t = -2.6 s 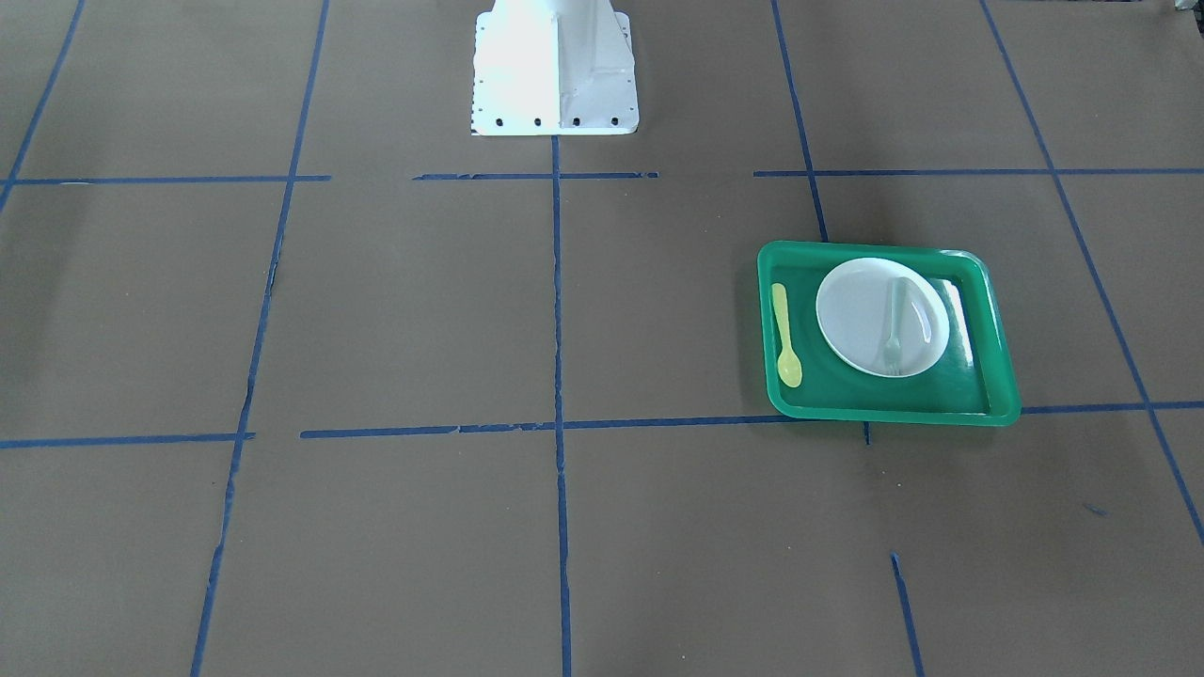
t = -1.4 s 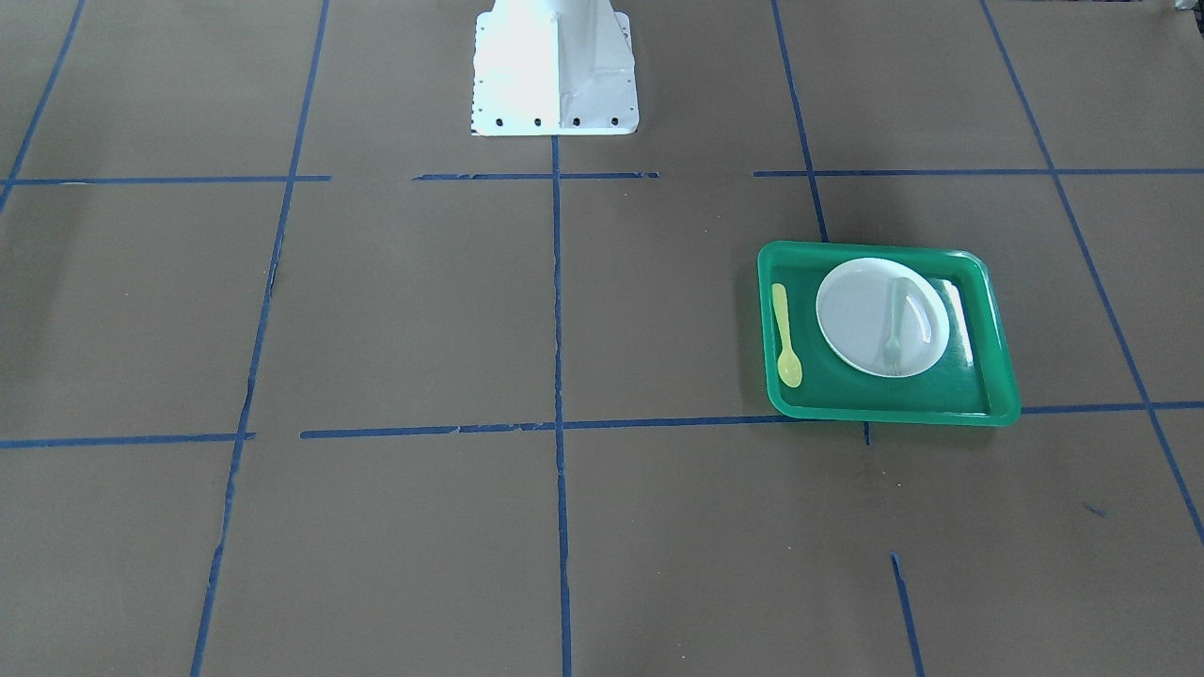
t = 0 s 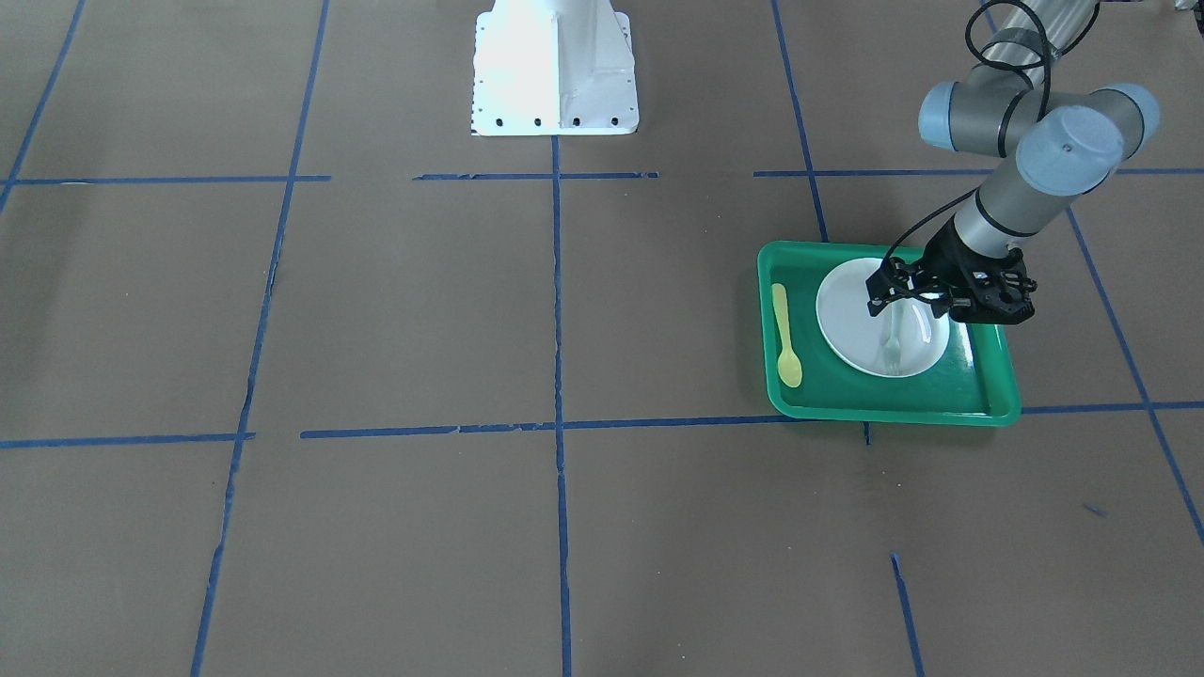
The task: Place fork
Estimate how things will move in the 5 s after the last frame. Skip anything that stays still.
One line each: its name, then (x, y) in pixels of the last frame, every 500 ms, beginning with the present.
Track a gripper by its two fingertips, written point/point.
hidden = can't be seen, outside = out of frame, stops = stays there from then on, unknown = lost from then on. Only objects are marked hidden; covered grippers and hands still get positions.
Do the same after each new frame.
pale translucent plastic fork: (894, 323) (894, 323) (893, 323) (891, 323) (890, 322) (893, 316) (919, 317) (958, 322) (958, 327) stops
robot's left gripper: (930, 315)/(872, 312) (919, 327)/(863, 325) (910, 330)/(867, 329) (903, 331)/(871, 330) (895, 331)/(876, 331) (892, 328)/(882, 328) (909, 314)/(899, 313) (964, 332)/(954, 331) (978, 335)/(967, 334) (1009, 336)/(960, 331) (1073, 337)/(1003, 327)

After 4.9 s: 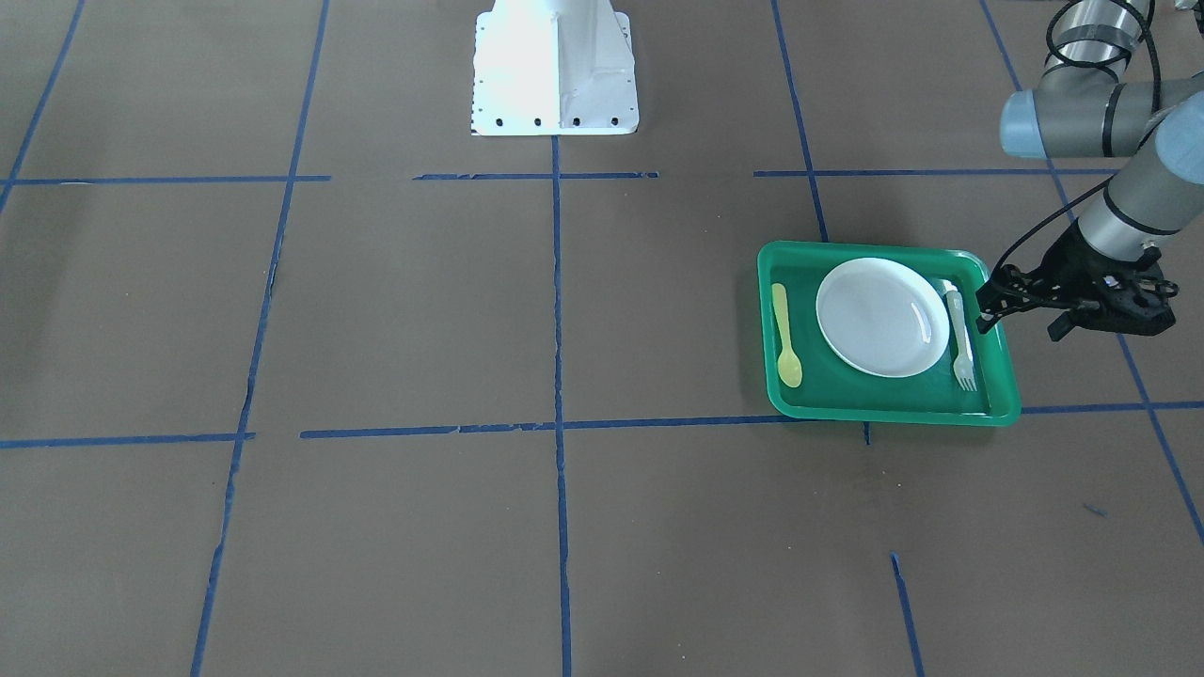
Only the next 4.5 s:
robot's left gripper: (1048, 337)/(981, 329) (1174, 335)/(1092, 317) outside outside outside stops

